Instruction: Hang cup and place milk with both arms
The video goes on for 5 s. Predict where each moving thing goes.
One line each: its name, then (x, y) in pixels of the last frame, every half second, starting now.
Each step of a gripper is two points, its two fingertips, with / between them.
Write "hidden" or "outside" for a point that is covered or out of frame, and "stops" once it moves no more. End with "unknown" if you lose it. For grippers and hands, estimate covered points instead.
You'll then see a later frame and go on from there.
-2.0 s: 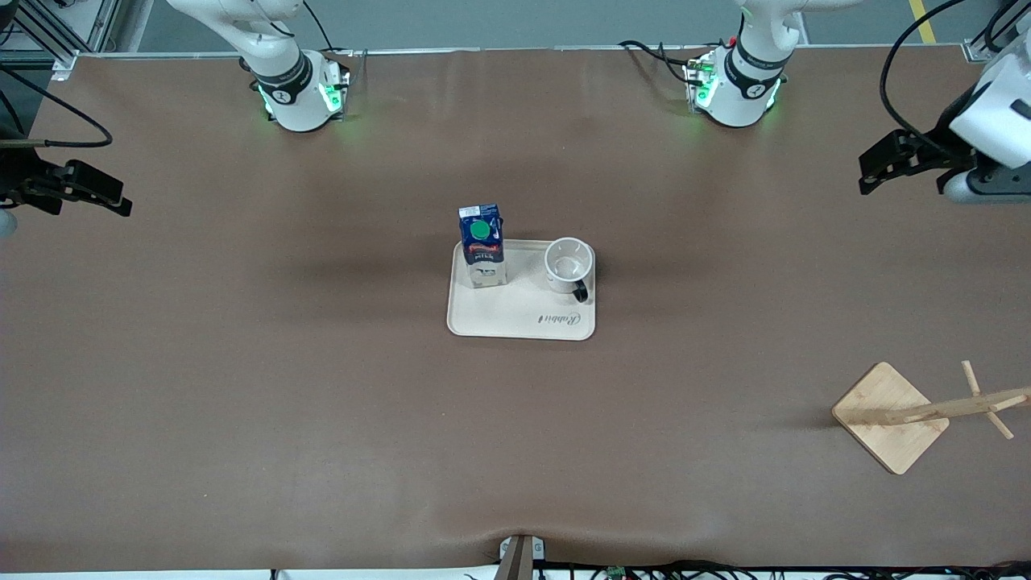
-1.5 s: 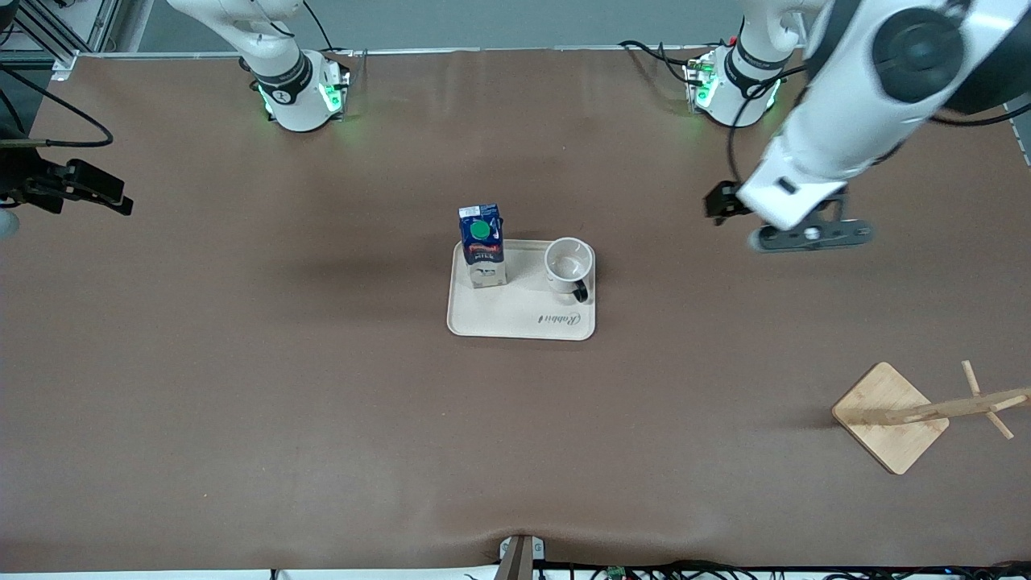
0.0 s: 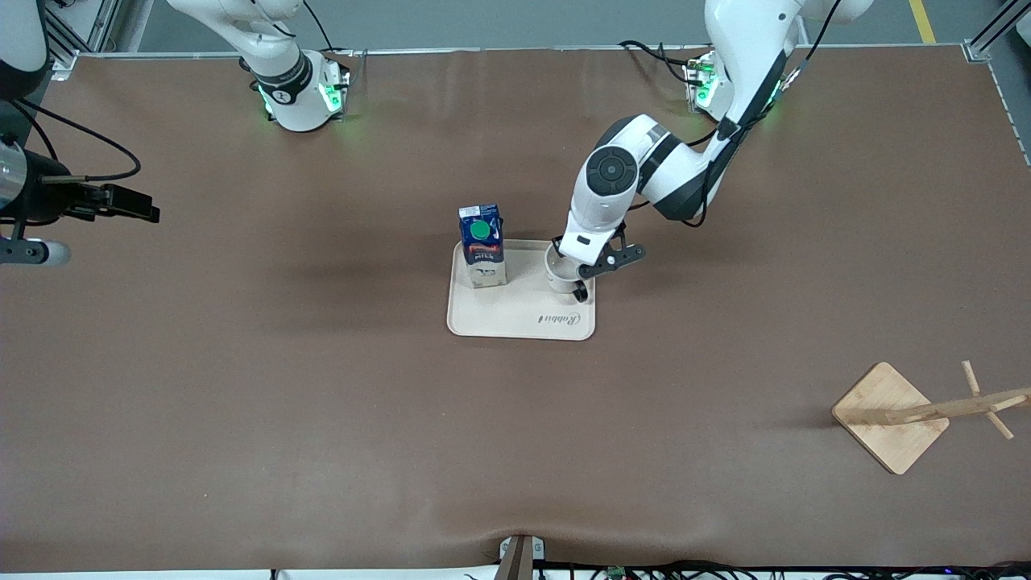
blue and white milk carton: (483, 246) (483, 246) (483, 246) (483, 246) (483, 246) (483, 246) (483, 246) (483, 246) (483, 247) (482, 248) (382, 254)
white smiley mug: (569, 266) (588, 282) (608, 299) (667, 325) (778, 363) (842, 380) (900, 394) (943, 402) (944, 401) (954, 395) (960, 385)
robot's left gripper: (570, 251)/(595, 241) (578, 256)/(581, 255) (597, 283)/(600, 281) (673, 305)/(676, 303) (795, 346)/(798, 343) (900, 361)/(903, 359) (929, 376)/(931, 373) (960, 384)/(962, 382) (957, 382)/(959, 380) (968, 377)/(971, 375) (971, 369)/(974, 367)
robot's right gripper: (97, 215)/(156, 216) (88, 226)/(147, 229) (100, 220)/(158, 226) (175, 220)/(234, 217) (281, 235)/(335, 223) (404, 231)/(453, 221) (442, 232)/(488, 222) (466, 229)/(510, 218) (463, 231)/(500, 223) (466, 231)/(499, 228) (386, 234)/(418, 234)

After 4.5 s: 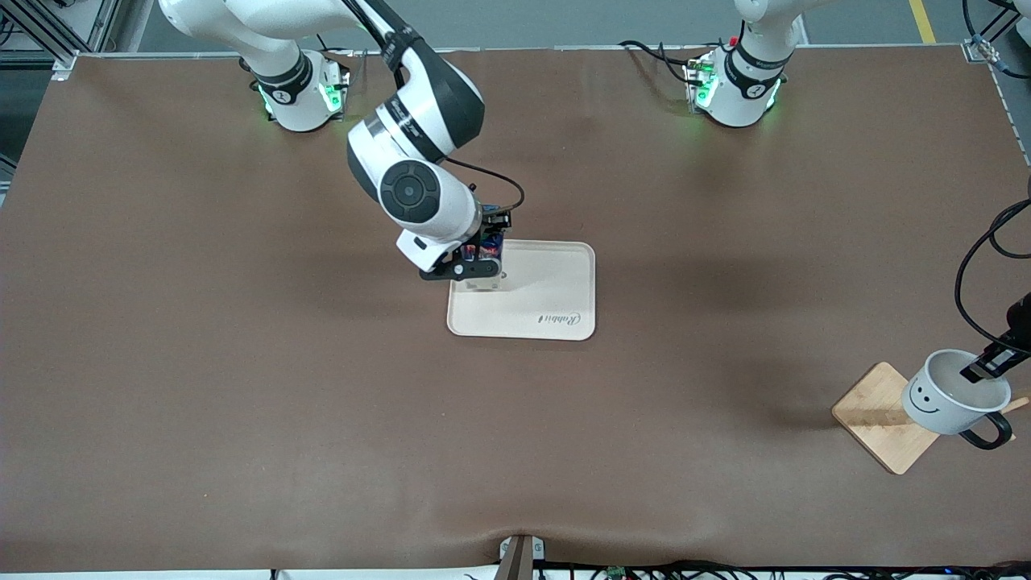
blue and white milk carton: (482, 248) (371, 254) (292, 261) (253, 267) (214, 274) stops
white smiley mug: (955, 395) (960, 384) (964, 385) (966, 400) (968, 414) (966, 409) (965, 405) stops
robot's left gripper: (969, 377)/(972, 375) (972, 368)/(974, 366) (975, 360)/(978, 358) (972, 358)/(976, 355) (963, 366)/(992, 346) (947, 367)/(988, 343) (920, 335)/(970, 315) (921, 299)/(981, 286) (910, 262)/(977, 252) (879, 210)/(952, 203) (873, 191)/(946, 185)
robot's right gripper: (464, 229)/(497, 226) (373, 233)/(405, 234) (233, 256)/(265, 258) (175, 271)/(203, 270) (178, 261)/(204, 260) (165, 264)/(206, 263) (151, 267)/(194, 265) (109, 287)/(163, 278) (93, 277)/(154, 269) (81, 219)/(147, 216) (74, 178)/(140, 178)

